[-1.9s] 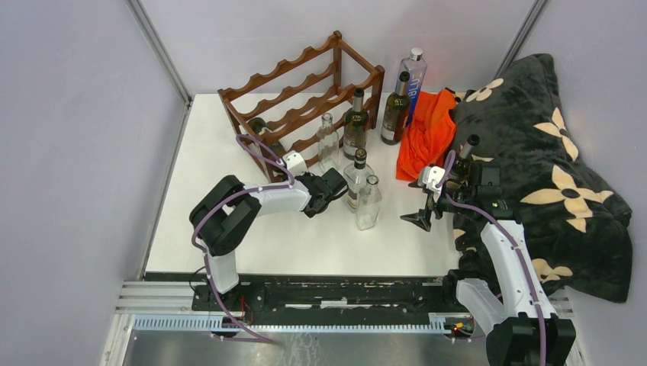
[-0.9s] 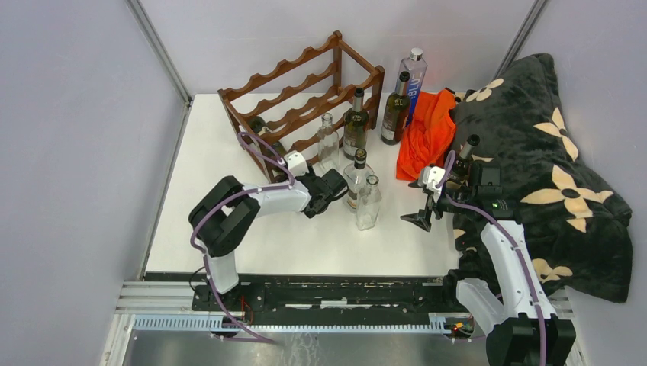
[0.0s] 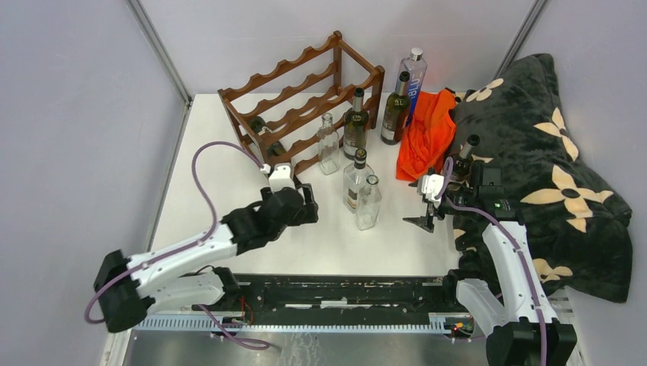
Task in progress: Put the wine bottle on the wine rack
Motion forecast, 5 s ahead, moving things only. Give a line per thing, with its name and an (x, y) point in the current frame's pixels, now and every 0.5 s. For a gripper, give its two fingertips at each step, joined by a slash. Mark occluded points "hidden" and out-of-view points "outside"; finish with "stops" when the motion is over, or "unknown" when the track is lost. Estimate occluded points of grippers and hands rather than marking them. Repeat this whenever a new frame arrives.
tall clear glass bottle: (368, 204) (368, 204) (368, 204) (373, 202) (394, 183) (388, 145) (388, 140) stops
square labelled liquor bottle: (358, 183) (358, 183) (358, 183) (358, 183) (358, 183) (358, 183) (358, 183) (358, 183) (358, 183) (339, 190) (317, 199)
robot's left gripper: (289, 207)/(316, 205) (306, 200)/(330, 212) (307, 195)/(330, 208) (307, 196)/(330, 208) (323, 189)/(345, 204) (320, 187)/(342, 202) (320, 187)/(343, 202) (334, 168)/(359, 182) (350, 157)/(372, 169) (360, 154)/(369, 158) (333, 170)/(342, 176)
robot's right gripper: (403, 218)/(408, 186) (388, 204)/(394, 171) (364, 194)/(371, 169) (365, 183)/(368, 175) (391, 158)/(396, 151) (388, 118)/(395, 113) (384, 112)/(399, 100) (399, 124)/(419, 101) (396, 202)/(410, 179) stops

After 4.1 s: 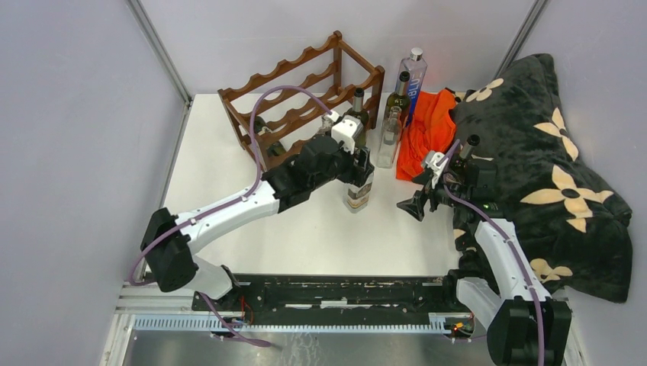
square labelled liquor bottle: (358, 183) (336, 191) (314, 200) (273, 197) (237, 189) (230, 183) stops
robot's left gripper: (352, 157)/(373, 168) (360, 155)/(369, 159) (324, 172)/(333, 177) (260, 164)/(271, 166) (220, 160)/(231, 158) (206, 161)/(228, 154) (197, 157)/(226, 147) (255, 153)/(277, 152) (309, 168)/(334, 172) (313, 150)/(341, 151) (315, 129)/(343, 129)

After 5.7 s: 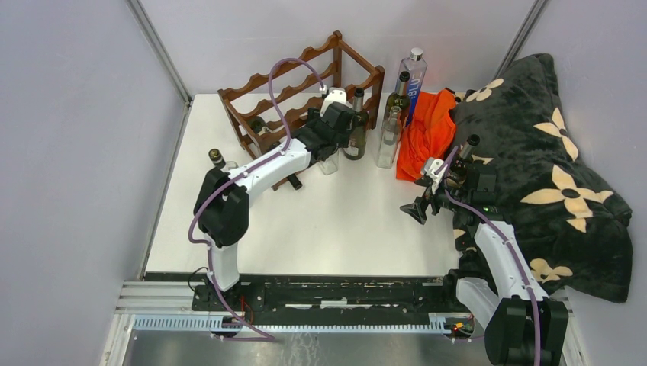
slim clear glass bottle: (328, 146) (328, 148) (328, 165) hidden hidden (330, 161) (327, 157) (321, 154) (311, 151) (305, 148) (305, 147)
robot's left gripper: (316, 133)/(339, 135) (318, 134)/(339, 137) (326, 150)/(347, 157) (331, 160)/(350, 172) (336, 157)/(350, 172) (343, 152)/(352, 169) (339, 147)/(346, 164) (333, 145)/(339, 161) (326, 142)/(333, 157) (316, 149)/(327, 169) (313, 152)/(328, 173)

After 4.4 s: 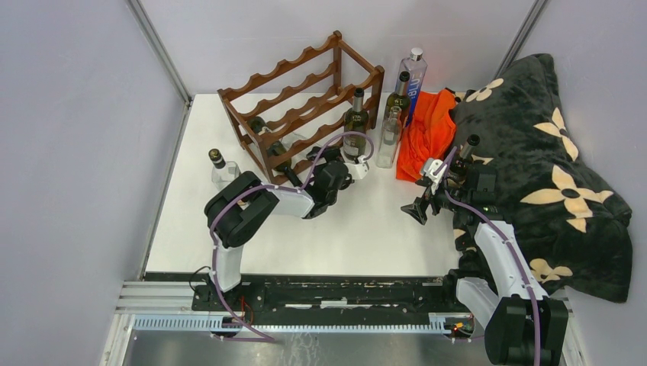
robot's left gripper: (316, 148)/(327, 168) (313, 151)/(328, 172) (314, 156)/(333, 178) (314, 159)/(337, 179) (314, 153)/(340, 172) (296, 127)/(324, 141) (272, 134)/(303, 147) (249, 127)/(283, 137) (246, 127)/(280, 137) stops
robot's right gripper: (401, 207)/(415, 183) (401, 207)/(415, 183) (401, 208)/(415, 184) (401, 208)/(415, 184) (400, 212)/(411, 185) (389, 195)/(391, 162) (355, 203)/(350, 172) (324, 179)/(329, 158) (322, 172)/(329, 154) (323, 167)/(329, 155) (325, 165)/(329, 157)

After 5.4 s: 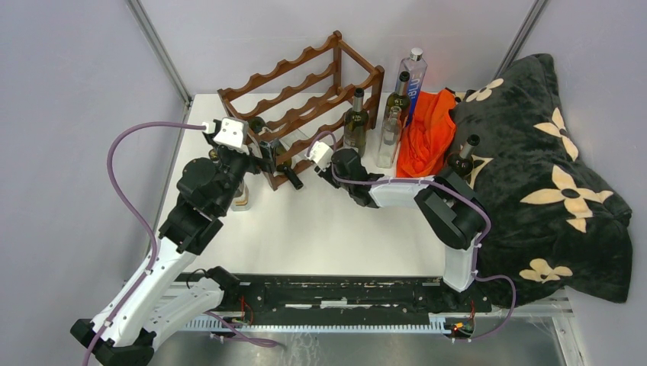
slim clear glass bottle: (302, 146) (298, 142) (295, 137) (294, 135) (292, 134) (290, 131) stops
robot's right gripper: (328, 172)/(333, 165) (320, 169)/(326, 163) (317, 166)/(323, 161) (313, 164)/(319, 159) (310, 164)/(317, 159) (306, 161)/(313, 157) (305, 160)/(312, 156) (301, 166)/(313, 157) (309, 168)/(318, 160) (311, 166)/(318, 160) (304, 157)/(311, 152)

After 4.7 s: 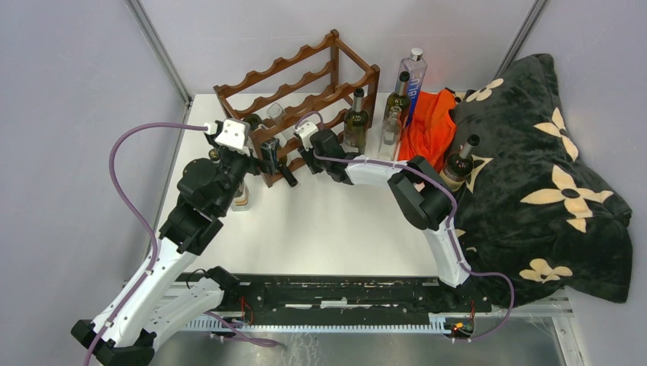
robot's left gripper: (242, 128)/(277, 138) (242, 128)/(277, 138) (242, 128)/(277, 138) (243, 126)/(278, 137) (255, 136)/(286, 146) (272, 153)/(298, 161) (284, 165)/(306, 166) (302, 169)/(319, 170) (313, 172)/(330, 178) (309, 166)/(329, 175) (313, 165)/(334, 174)
robot's right gripper: (309, 162)/(315, 157) (304, 160)/(313, 154) (300, 166)/(315, 152) (309, 185)/(317, 165) (335, 211)/(333, 185) (373, 225)/(373, 193) (388, 229)/(395, 199) (389, 224)/(397, 194) (392, 227)/(399, 198) stops

